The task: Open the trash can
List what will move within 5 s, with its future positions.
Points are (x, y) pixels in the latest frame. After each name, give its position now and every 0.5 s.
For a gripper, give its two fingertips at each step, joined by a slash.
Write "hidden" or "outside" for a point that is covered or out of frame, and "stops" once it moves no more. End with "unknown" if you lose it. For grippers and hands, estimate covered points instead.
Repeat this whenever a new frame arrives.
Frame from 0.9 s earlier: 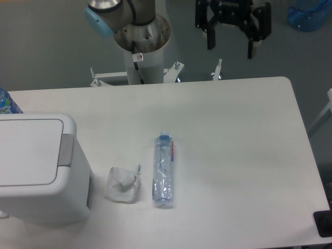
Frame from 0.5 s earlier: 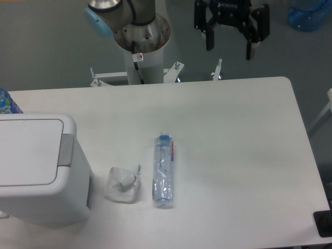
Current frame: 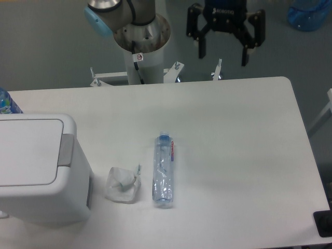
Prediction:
gripper: (245, 63)/(206, 56) (218, 84)/(176, 80) (183, 110)/(142, 106) (145, 140)/(103, 135) (123, 152)/(81, 147) (111, 156)/(70, 150) (111, 158)/(70, 151) (111, 159)/(71, 153) (112, 161)/(72, 154) (111, 158)/(70, 152) (156, 152)/(115, 150)

